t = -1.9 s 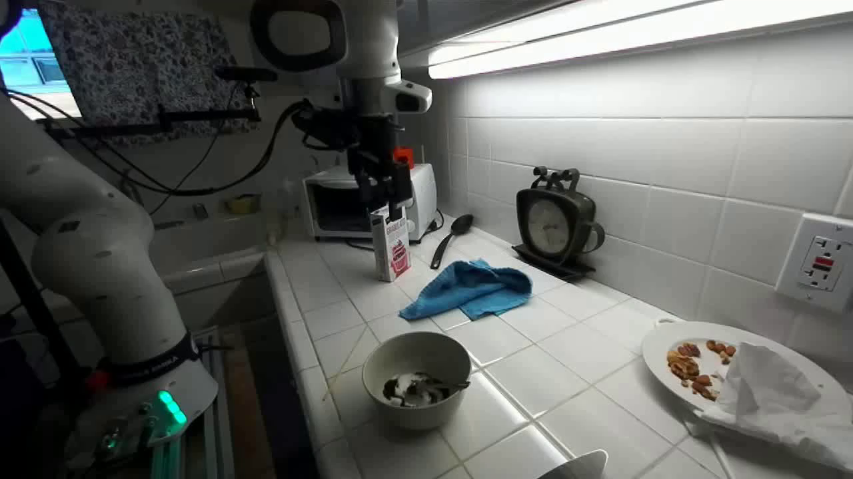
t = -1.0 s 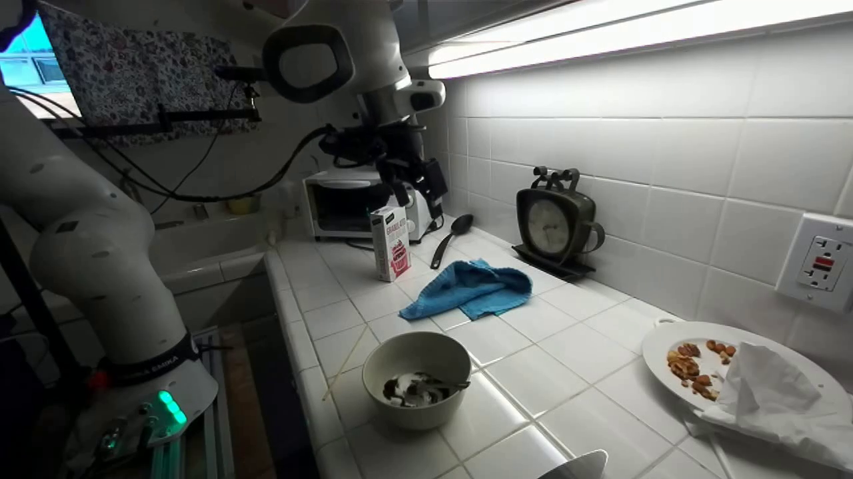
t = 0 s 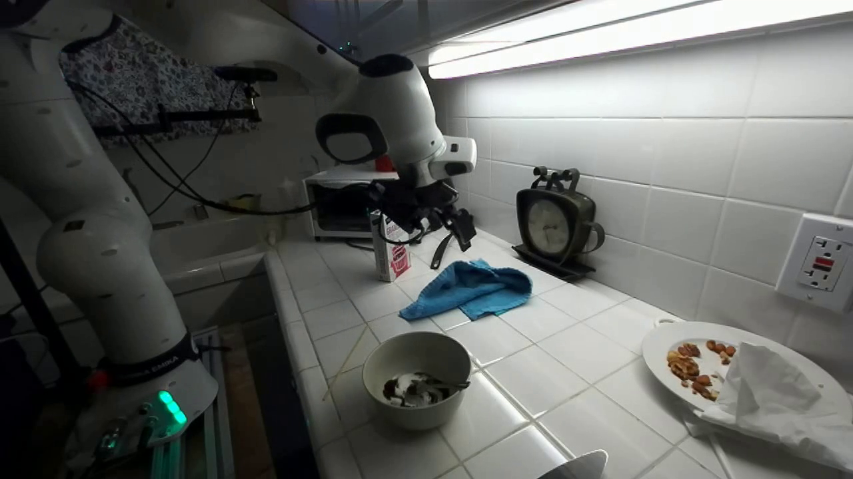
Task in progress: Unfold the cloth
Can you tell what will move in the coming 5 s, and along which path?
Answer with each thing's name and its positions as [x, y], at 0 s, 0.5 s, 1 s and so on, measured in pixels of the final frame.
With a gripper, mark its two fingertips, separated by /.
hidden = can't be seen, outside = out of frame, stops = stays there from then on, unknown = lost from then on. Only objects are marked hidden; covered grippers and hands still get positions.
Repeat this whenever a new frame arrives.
blue cloth: [471, 290] [471, 290] [471, 290] [470, 288] [469, 282] [457, 278] [449, 278] stops
gripper: [465, 249]/[438, 230] [475, 274]/[454, 252] [479, 274]/[470, 264] [474, 261]/[474, 260] [466, 248]/[465, 248] [441, 232]/[441, 231] [423, 231]/[420, 230] [439, 242]/[419, 235] [456, 252]/[426, 233] [471, 265]/[452, 237] [474, 270]/[457, 241]

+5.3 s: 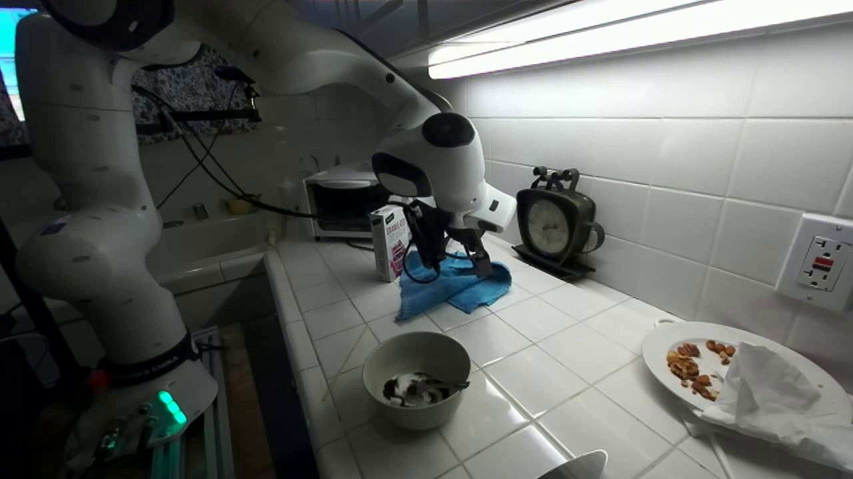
gripper: [480, 276]/[465, 246] [473, 268]/[463, 237] [467, 262]/[463, 234] [467, 263]/[465, 234] [467, 266]/[467, 235] [464, 271]/[465, 240] [464, 270]/[465, 242] [464, 267]/[464, 243] [463, 259]/[463, 251] [475, 243]/[475, 243] [487, 234]/[487, 234]

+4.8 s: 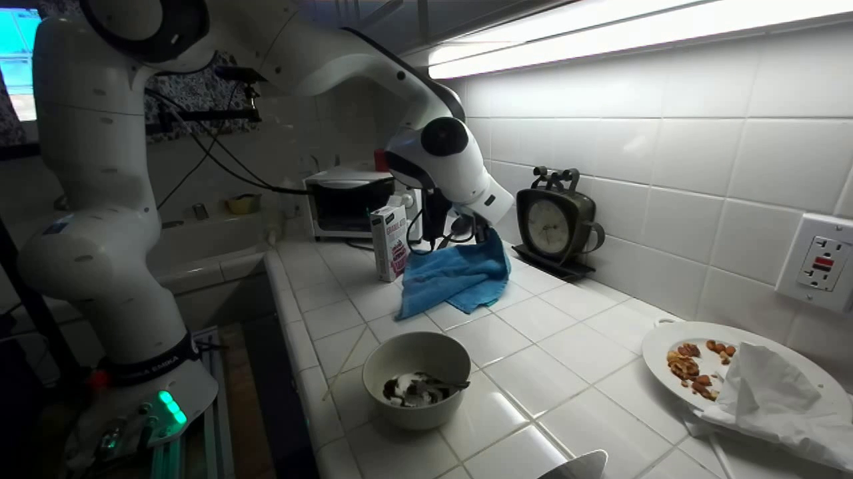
gripper: [485, 235]/[485, 234] [481, 238]/[480, 234] [479, 239]/[472, 218] [480, 217]/[464, 188] [470, 230]/[454, 202] [464, 245]/[449, 218] [468, 279]/[451, 252] [486, 293]/[464, 269] [493, 303]/[468, 280] [486, 302]/[475, 291] [491, 306]/[475, 292]

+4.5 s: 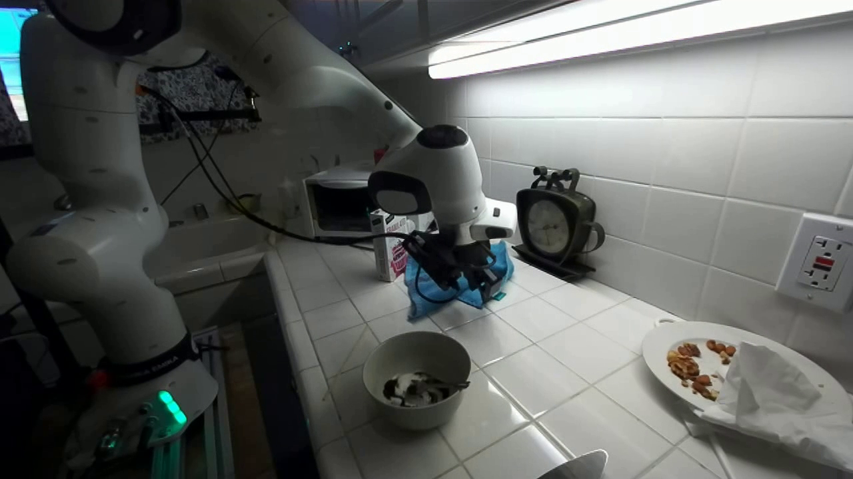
blue cloth: [457, 277] [457, 277] [457, 277] [457, 277] [462, 281] [473, 290] [479, 295] [494, 301] [512, 315] [524, 317] [524, 317]
gripper: [487, 301]/[474, 290] [490, 306]/[475, 293] [487, 302]/[477, 293] [486, 300]/[478, 293] [486, 299]/[484, 298] [508, 304]/[506, 303] [524, 281]/[521, 281] [562, 269]/[559, 269] [591, 284]/[579, 290] [592, 279]/[554, 293] [550, 269]/[506, 270]

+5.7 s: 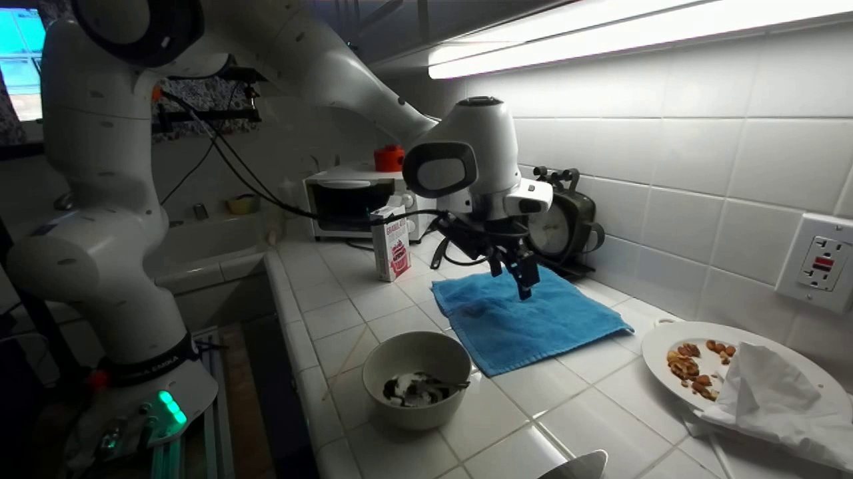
blue cloth: [524, 317] [524, 317] [524, 317] [524, 317] [526, 319] [523, 317] [502, 311] [474, 304] [461, 305] stops
gripper: [524, 297]/[498, 277] [527, 307]/[513, 278] [537, 295]/[525, 265] [534, 301]/[515, 274] [536, 314]/[510, 291] [533, 314]/[505, 294] [512, 311]/[485, 290] [482, 305]/[456, 287] [468, 310]/[442, 294] [469, 302]/[444, 286] [465, 270]/[444, 256]

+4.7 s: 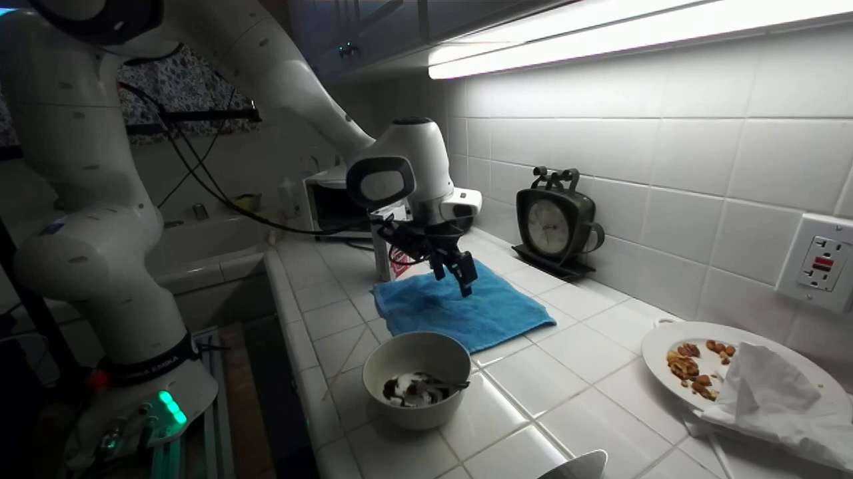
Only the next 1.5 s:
gripper: [466, 295]/[442, 280] [472, 258]/[452, 246] [438, 229]/[422, 216] [396, 195]/[382, 183]

